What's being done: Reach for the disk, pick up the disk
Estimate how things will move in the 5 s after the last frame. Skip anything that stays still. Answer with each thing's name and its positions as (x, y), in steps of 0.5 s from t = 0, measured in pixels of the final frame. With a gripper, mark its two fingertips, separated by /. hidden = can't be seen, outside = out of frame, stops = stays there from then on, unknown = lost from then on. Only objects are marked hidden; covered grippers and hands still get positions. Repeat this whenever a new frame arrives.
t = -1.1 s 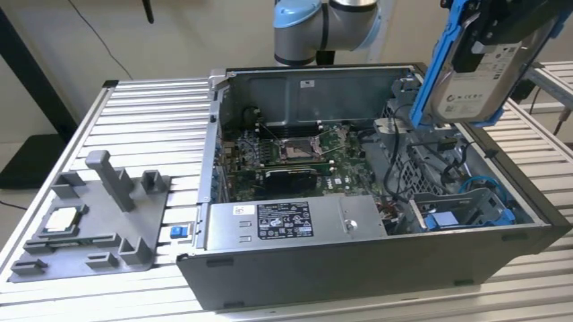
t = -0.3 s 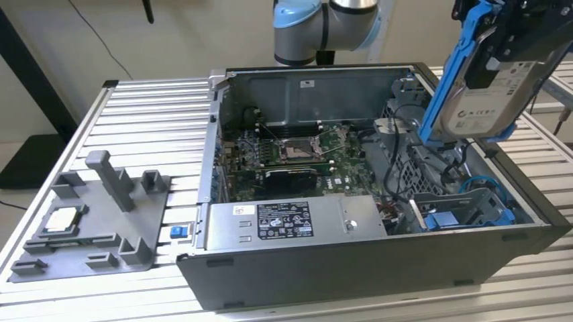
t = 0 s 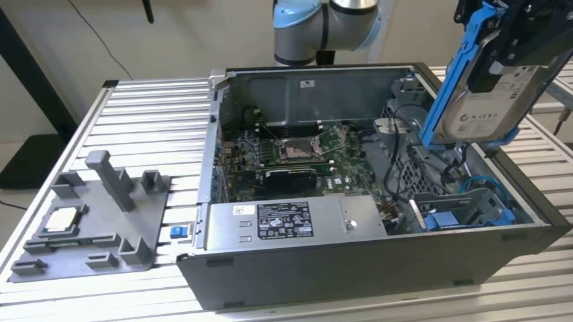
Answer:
hard disk in blue caddy: (498, 83) (502, 91) (505, 101) (504, 110) (500, 117) (496, 123) (492, 132) (488, 139) (484, 146) (481, 151) (480, 153)
gripper: (470, 90)/(470, 90) (475, 99)/(475, 99) (478, 108)/(478, 108) (475, 117)/(475, 117) (471, 124)/(471, 124) (467, 131)/(467, 131) (464, 139)/(464, 139) (460, 146)/(460, 146) (458, 153)/(458, 153) (456, 158)/(456, 158) (454, 160)/(454, 160)

